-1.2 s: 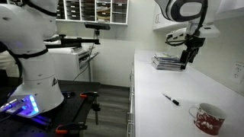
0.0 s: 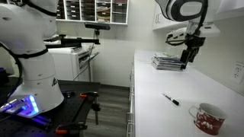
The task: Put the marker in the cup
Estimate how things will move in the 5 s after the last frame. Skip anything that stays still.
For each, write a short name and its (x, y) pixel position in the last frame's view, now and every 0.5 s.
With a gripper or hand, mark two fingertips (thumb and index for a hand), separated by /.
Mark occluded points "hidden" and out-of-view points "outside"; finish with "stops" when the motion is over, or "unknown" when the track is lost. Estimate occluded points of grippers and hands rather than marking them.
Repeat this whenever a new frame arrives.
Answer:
marker with black cap: (171, 99) (171, 99) (171, 99) (171, 99) (172, 99) (175, 98) (190, 92) (200, 90) (210, 89) (223, 99) (223, 106)
human hand: outside outside outside (2, 59)/(7, 64) (2, 59)/(7, 64) (1, 60)/(5, 65) (1, 60)/(5, 65) (1, 60)/(5, 65) (1, 60)/(5, 65) (1, 62)/(3, 65) (0, 63)/(2, 65)
gripper: (184, 68)/(191, 62) (180, 71)/(187, 65) (166, 82)/(174, 78) (165, 95)/(174, 90) (173, 101)/(178, 98) (177, 101)/(178, 99) (194, 93)/(196, 92) (203, 92)/(205, 91) (212, 86)/(216, 86) (227, 97)/(231, 97) (225, 107)/(229, 107)

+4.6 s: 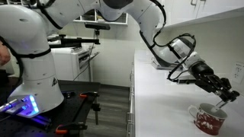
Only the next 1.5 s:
marker with black cap: (226, 102) (222, 108) (219, 113) (217, 116)
gripper: (228, 100)/(233, 100) (225, 107)/(229, 107) (222, 102)/(237, 101) (221, 89)/(242, 87)

